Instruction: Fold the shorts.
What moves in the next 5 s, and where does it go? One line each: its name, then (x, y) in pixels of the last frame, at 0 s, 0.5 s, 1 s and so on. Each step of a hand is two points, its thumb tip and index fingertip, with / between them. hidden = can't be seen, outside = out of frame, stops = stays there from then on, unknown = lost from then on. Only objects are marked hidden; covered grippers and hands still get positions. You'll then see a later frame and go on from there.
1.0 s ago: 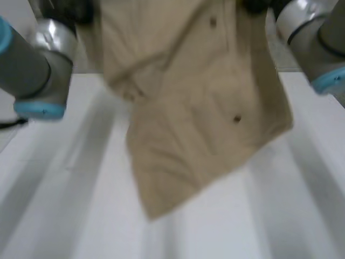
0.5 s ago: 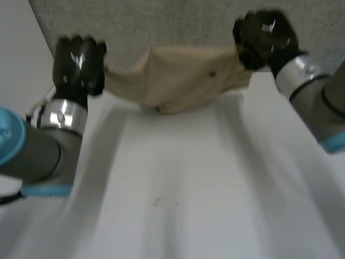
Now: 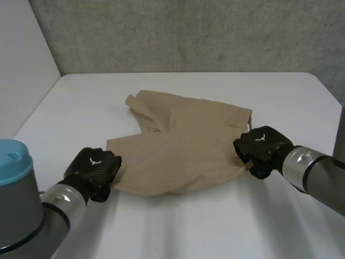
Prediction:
khaki shorts: (184, 145) (188, 192) (191, 169) (200, 146) (198, 147) (198, 147) (225, 148) (207, 146) (208, 149) (203, 152) (203, 152)
left black robot hand: (112, 182)/(119, 165) (107, 240)/(117, 221) (131, 140)/(138, 126) (157, 107)/(164, 95) (154, 91)/(169, 53) (129, 126)/(141, 73) (118, 126)/(129, 69) (137, 135)/(149, 83) (191, 147)/(204, 107) (171, 172)/(177, 142) (164, 152)/(177, 114)
right black robot hand: (252, 168)/(244, 160) (263, 233)/(249, 224) (258, 180)/(246, 164) (260, 137)/(252, 121) (271, 117)/(263, 70) (260, 172)/(255, 154) (279, 120)/(268, 102) (196, 157)/(183, 138) (243, 138)/(231, 93) (230, 159)/(220, 121) (243, 151)/(227, 111)

